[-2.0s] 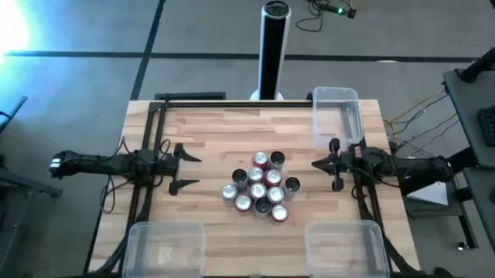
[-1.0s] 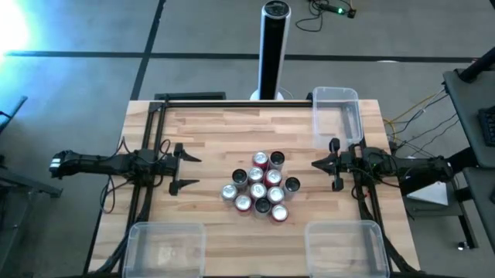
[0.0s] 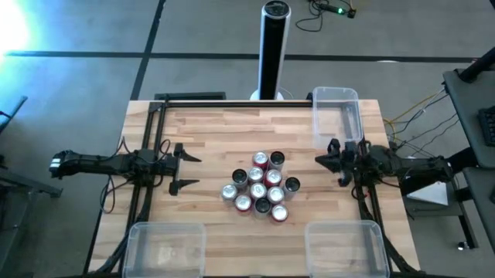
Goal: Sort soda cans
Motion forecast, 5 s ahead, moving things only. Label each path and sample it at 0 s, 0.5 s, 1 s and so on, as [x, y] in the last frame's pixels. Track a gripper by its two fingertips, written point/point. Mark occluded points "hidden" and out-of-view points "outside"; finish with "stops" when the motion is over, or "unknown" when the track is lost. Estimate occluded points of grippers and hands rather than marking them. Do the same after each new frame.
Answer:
silver can with black top: [291, 188] [291, 188] [291, 188] [291, 188] [291, 188] [291, 188] [291, 188] [292, 187] [302, 170] [319, 124] [323, 105]
robot's right gripper: [312, 161]/[312, 161] [331, 124]/[331, 124] [326, 125]/[326, 125] [317, 133]/[323, 124] [311, 164]/[311, 145] [297, 191]/[298, 172] [290, 195]/[291, 176] [287, 193]/[289, 176] [296, 181]/[298, 168] [319, 118]/[329, 108] [324, 95]/[336, 92]

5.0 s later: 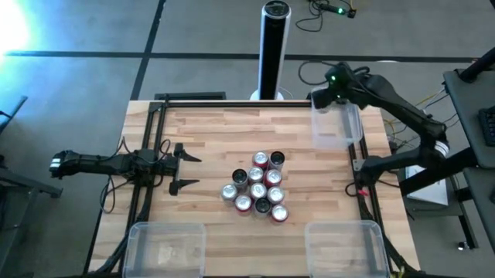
silver can with black top: [323, 105] [325, 109] [325, 114] [325, 112] [319, 122] [307, 149] [296, 175] [292, 185] stops
robot's left gripper: [202, 162]/[200, 181] [202, 162]/[200, 181] [202, 162]/[200, 181] [202, 162]/[200, 181] [202, 162]/[200, 181] [202, 162]/[200, 181] [202, 162]/[200, 179] [202, 161]/[200, 179] [202, 161]/[199, 177] [197, 143]/[198, 152] [191, 132]/[194, 137]
robot's right gripper: [324, 95]/[336, 92] [324, 100]/[336, 99] [323, 105]/[334, 104] [326, 98]/[338, 96] [315, 123]/[325, 116] [300, 168]/[305, 157] [293, 175]/[298, 163] [287, 194]/[290, 181] [290, 192]/[295, 173] [311, 133]/[328, 124] [305, 120]/[319, 118]

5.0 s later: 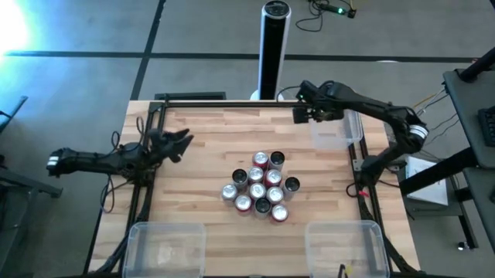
clear plastic bin: [335, 118] [333, 118] [314, 118] [284, 118] [268, 117] [267, 117] [267, 117] [266, 118] [264, 121] [262, 122] [261, 123]
robot's left gripper: [191, 132]/[194, 137] [173, 111]/[185, 116] [150, 103]/[164, 110] [148, 103]/[162, 114] [162, 121]/[170, 136] [173, 132]/[176, 151] [181, 148]/[181, 167] [186, 157]/[184, 175] [185, 162]/[182, 179] [185, 166]/[181, 184] [180, 169]/[174, 186]
robot's right gripper: [305, 120]/[319, 118] [307, 117]/[312, 117] [297, 114]/[298, 114] [259, 114]/[261, 115] [241, 121]/[243, 121] [241, 118]/[244, 118] [241, 117]/[244, 117] [240, 119]/[243, 119] [240, 122]/[243, 123] [236, 122]/[240, 123] [234, 122]/[242, 122]

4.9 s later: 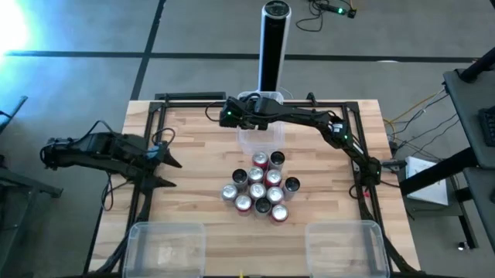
clear plastic bin: [166, 251] [166, 251] [166, 251] [166, 251] [170, 241] [170, 224] [176, 180] [189, 139] [195, 129] [202, 124] [207, 124]
robot's left gripper: [182, 168]/[178, 185] [175, 175]/[167, 192] [170, 198]/[161, 214] [174, 209]/[170, 226] [168, 219]/[167, 225] [165, 205]/[165, 205] [159, 173]/[159, 173] [170, 141]/[170, 141] [177, 127]/[177, 127] [186, 126]/[186, 126] [191, 128]/[191, 128]
robot's right gripper: [235, 122]/[241, 123] [233, 115]/[247, 114] [234, 114]/[250, 110] [239, 122]/[254, 113] [245, 125]/[259, 115] [246, 124]/[259, 115] [245, 124]/[258, 115] [244, 125]/[257, 117] [252, 150]/[268, 137] [256, 152]/[272, 139] [255, 153]/[272, 141]

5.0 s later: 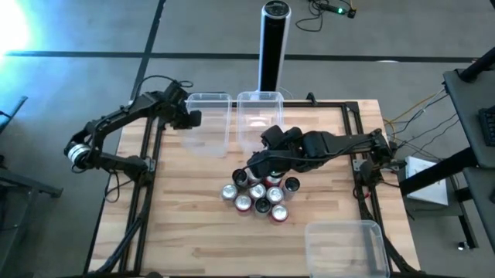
robot's left gripper: [191, 128]/[191, 128] [193, 126]/[193, 126] [191, 126]/[194, 125] [188, 126]/[191, 125] [189, 126]/[192, 125] [188, 127]/[192, 126] [187, 121]/[194, 119] [178, 107]/[188, 110] [171, 138]/[177, 147] [202, 153]/[204, 163] [218, 150]/[219, 162]
robot's right gripper: [255, 153]/[272, 141] [255, 156]/[272, 144] [255, 156]/[272, 145] [255, 156]/[272, 144] [255, 155]/[272, 144] [255, 155]/[272, 144] [256, 157]/[273, 145] [261, 166]/[278, 154] [272, 194]/[288, 179] [285, 226]/[303, 216] [299, 249]/[320, 246]

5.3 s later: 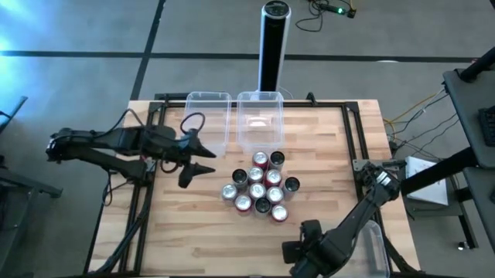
clear plastic bin: [346, 250] [342, 252] [319, 261] [293, 247] [302, 163] [311, 94] [317, 83] [328, 88] [323, 109] [318, 118] [316, 121]
robot's left gripper: [216, 158]/[216, 170] [205, 154]/[204, 167] [199, 153]/[197, 166] [198, 154]/[196, 167] [200, 154]/[199, 166] [212, 148]/[211, 158] [219, 140]/[221, 150] [214, 130]/[218, 140] [214, 114]/[219, 124] [226, 106]/[231, 115] [233, 103]/[238, 113]
robot's right gripper: [300, 251]/[315, 249] [307, 253]/[308, 253] [296, 271]/[297, 271] [286, 271]/[287, 270] [291, 173]/[291, 172] [301, 131]/[302, 130] [313, 92]/[313, 91] [321, 117]/[321, 116] [321, 136]/[321, 135] [317, 144]/[317, 143] [314, 145]/[314, 145]

